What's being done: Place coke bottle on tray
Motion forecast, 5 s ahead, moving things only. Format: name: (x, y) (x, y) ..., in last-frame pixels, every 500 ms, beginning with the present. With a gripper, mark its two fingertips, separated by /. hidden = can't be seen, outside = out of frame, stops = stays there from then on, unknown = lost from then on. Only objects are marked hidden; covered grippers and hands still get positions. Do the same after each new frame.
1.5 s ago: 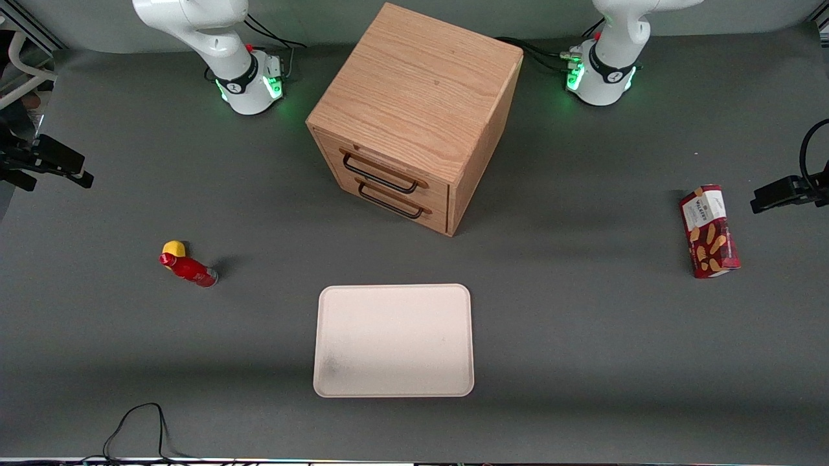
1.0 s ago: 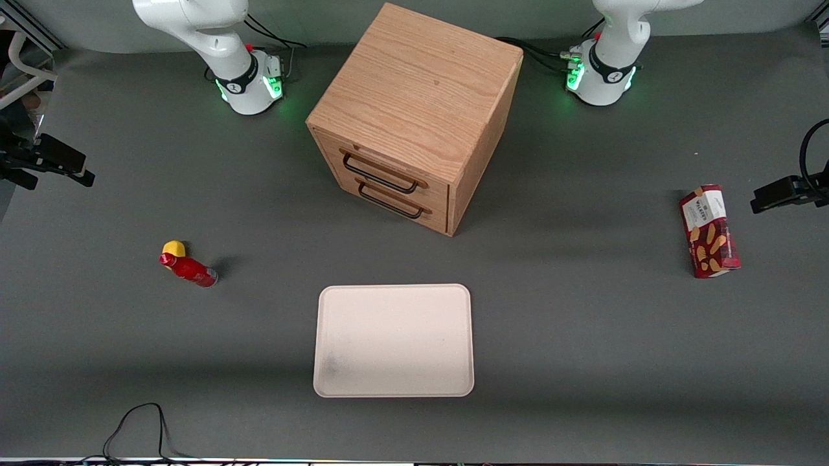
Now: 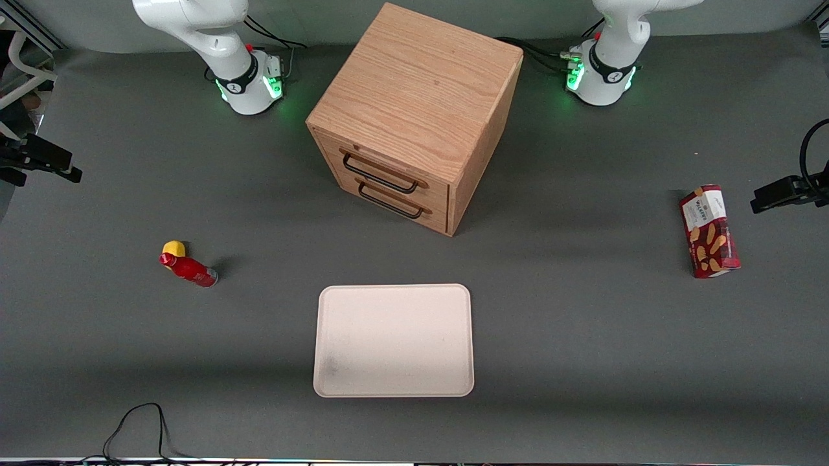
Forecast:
red coke bottle: (190, 271) (190, 271) (190, 271) (190, 271) (190, 271) (190, 271) (190, 271) (191, 270) (191, 269) (190, 267) (147, 244)
gripper: (28, 182)/(79, 179) (27, 197)/(78, 190) (38, 202)/(88, 195) (83, 239)/(128, 232) (113, 252)/(155, 246) (137, 259)/(176, 254) (146, 267)/(183, 262) (150, 267)/(187, 262) (162, 266)/(186, 262) (168, 264)/(180, 261) (107, 251)/(122, 248)

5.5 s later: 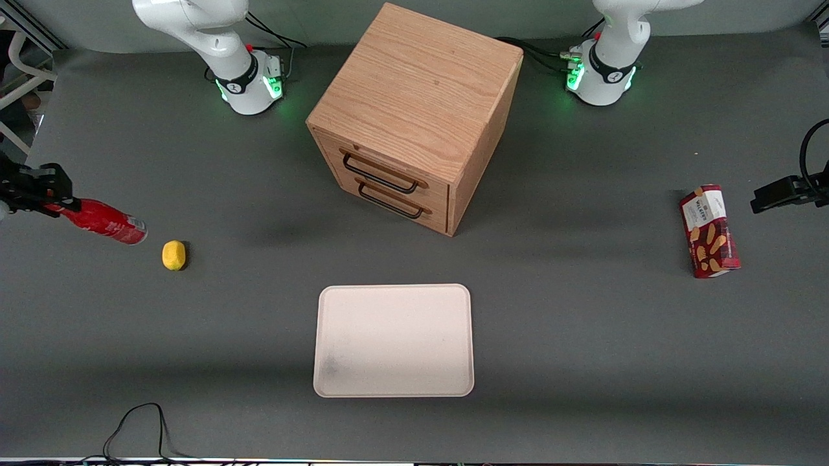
red coke bottle: (101, 219) (187, 257) (250, 285) (283, 302) (316, 318) (330, 331) (331, 341) (332, 352) stops
gripper: (62, 212)/(80, 207) (147, 251)/(165, 244) (240, 287)/(258, 282) (281, 305)/(298, 302) (300, 305)/(317, 302) (315, 328)/(330, 325) (313, 346)/(327, 343) (317, 349)/(331, 346) (314, 352)/(337, 348) (280, 343)/(325, 334) (203, 275)/(258, 268)

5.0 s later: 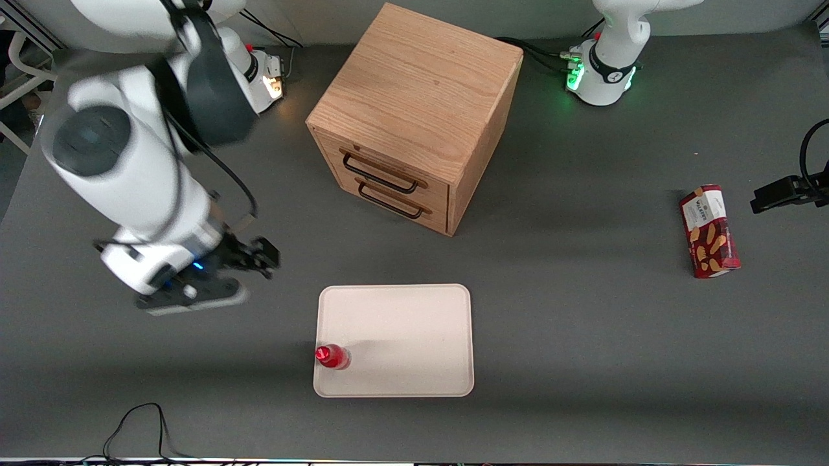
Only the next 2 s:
gripper: (209, 279)/(263, 272) (80, 208)/(137, 200) (56, 191)/(109, 187) (46, 205)/(98, 202) (44, 204)/(97, 200)

